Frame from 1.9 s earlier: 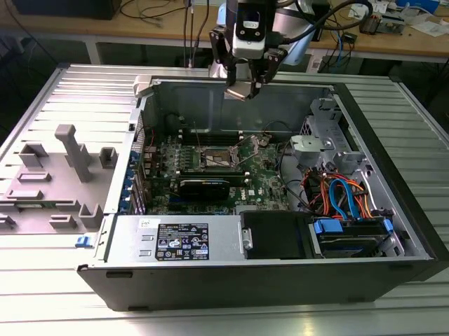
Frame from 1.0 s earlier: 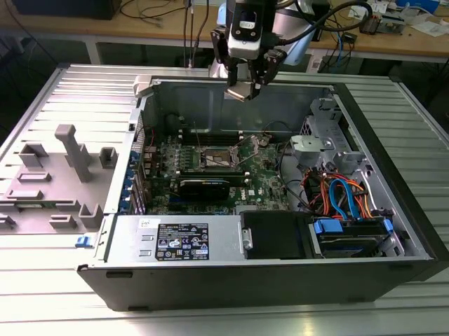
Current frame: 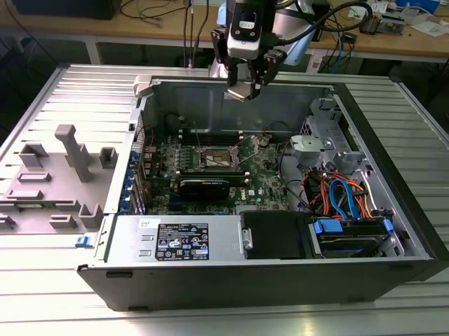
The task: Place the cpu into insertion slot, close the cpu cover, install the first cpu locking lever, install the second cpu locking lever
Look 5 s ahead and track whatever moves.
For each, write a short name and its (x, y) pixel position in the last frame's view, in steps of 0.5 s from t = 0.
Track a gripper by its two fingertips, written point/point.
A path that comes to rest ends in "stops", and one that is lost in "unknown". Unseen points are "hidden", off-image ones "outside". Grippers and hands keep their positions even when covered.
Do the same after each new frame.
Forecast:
gripper: (252, 97)/(233, 87) (252, 97)/(234, 87) (252, 98)/(235, 87) (252, 99)/(235, 88) (251, 100)/(236, 88) (251, 100)/(237, 89) (251, 101)/(238, 89) (251, 102)/(238, 90) (251, 104)/(239, 91) (250, 107)/(239, 94) (250, 108)/(239, 94)

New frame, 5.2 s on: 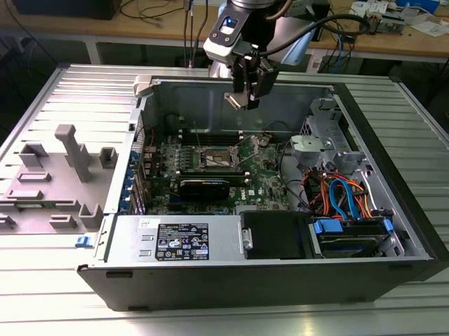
gripper: (250, 108)/(239, 94) (250, 108)/(239, 94) (250, 108)/(239, 94) (250, 108)/(239, 95) (250, 109)/(240, 96) (249, 110)/(240, 96) (249, 110)/(240, 96) (248, 110)/(239, 97) (246, 112)/(238, 98) stops

